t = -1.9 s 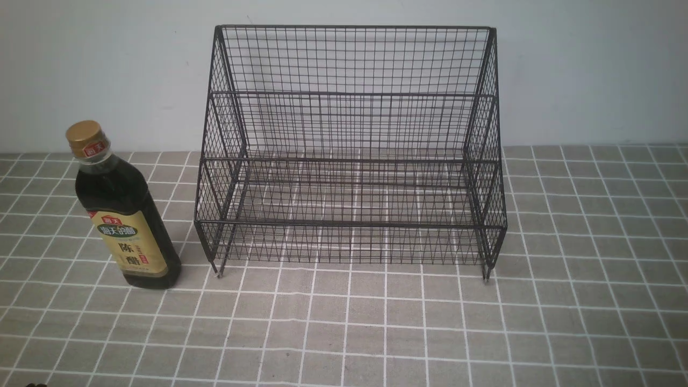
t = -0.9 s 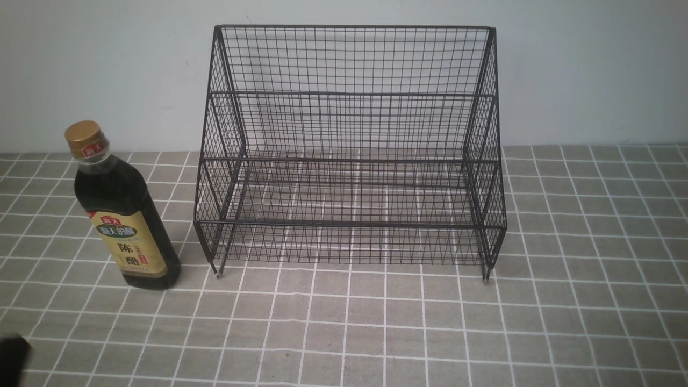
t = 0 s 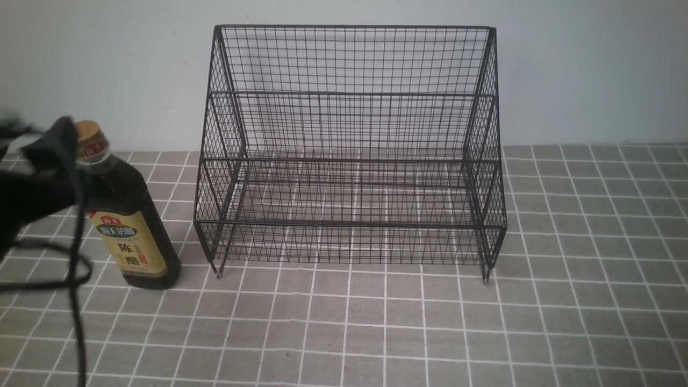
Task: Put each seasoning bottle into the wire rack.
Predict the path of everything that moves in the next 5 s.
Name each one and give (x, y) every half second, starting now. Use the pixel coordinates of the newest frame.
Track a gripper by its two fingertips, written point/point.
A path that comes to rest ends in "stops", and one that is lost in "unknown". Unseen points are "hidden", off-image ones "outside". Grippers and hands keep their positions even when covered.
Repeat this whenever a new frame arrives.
dark vinegar bottle with yellow label: (126, 212) (126, 212) (110, 179) (130, 145) (181, 126) (232, 107) (257, 111) (265, 129) (270, 130) (277, 129) (279, 128)
robot's left gripper: (7, 128)/(69, 122) (78, 138)/(131, 135) (79, 130)/(109, 127) outside outside outside (240, 42)/(264, 38) (238, 35)/(268, 30) (249, 33)/(279, 29) outside (259, 131)/(259, 131)

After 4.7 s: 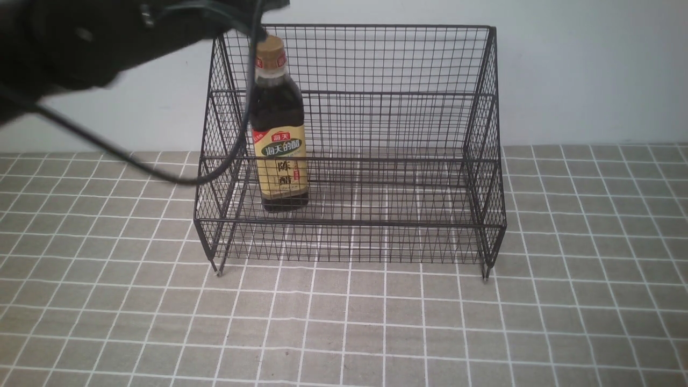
robot's left gripper: outside (268, 148)/(268, 148) (256, 142)/(256, 142) (263, 147)/(263, 147) (271, 130)/(271, 130) (229, 115)/(229, 115) (73, 171)/(73, 171) outside (3, 337)/(3, 337) outside outside

